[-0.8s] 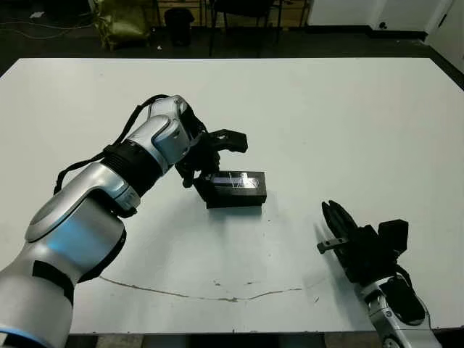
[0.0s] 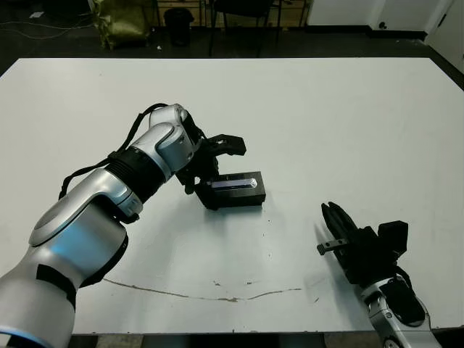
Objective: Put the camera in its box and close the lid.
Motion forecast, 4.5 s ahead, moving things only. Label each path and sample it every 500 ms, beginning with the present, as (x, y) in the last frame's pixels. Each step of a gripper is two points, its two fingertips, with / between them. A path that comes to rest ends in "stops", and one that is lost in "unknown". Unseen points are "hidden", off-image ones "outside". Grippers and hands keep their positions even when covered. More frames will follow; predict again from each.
left gripper: (215, 209)/(215, 181) (217, 209)/(217, 182) (218, 210)/(219, 183) (218, 212)/(219, 180) (230, 188)/(224, 148) (242, 172)/(233, 140) (249, 174)/(243, 160) (249, 175)/(244, 173) (236, 176)/(231, 175) (222, 182)/(217, 180)

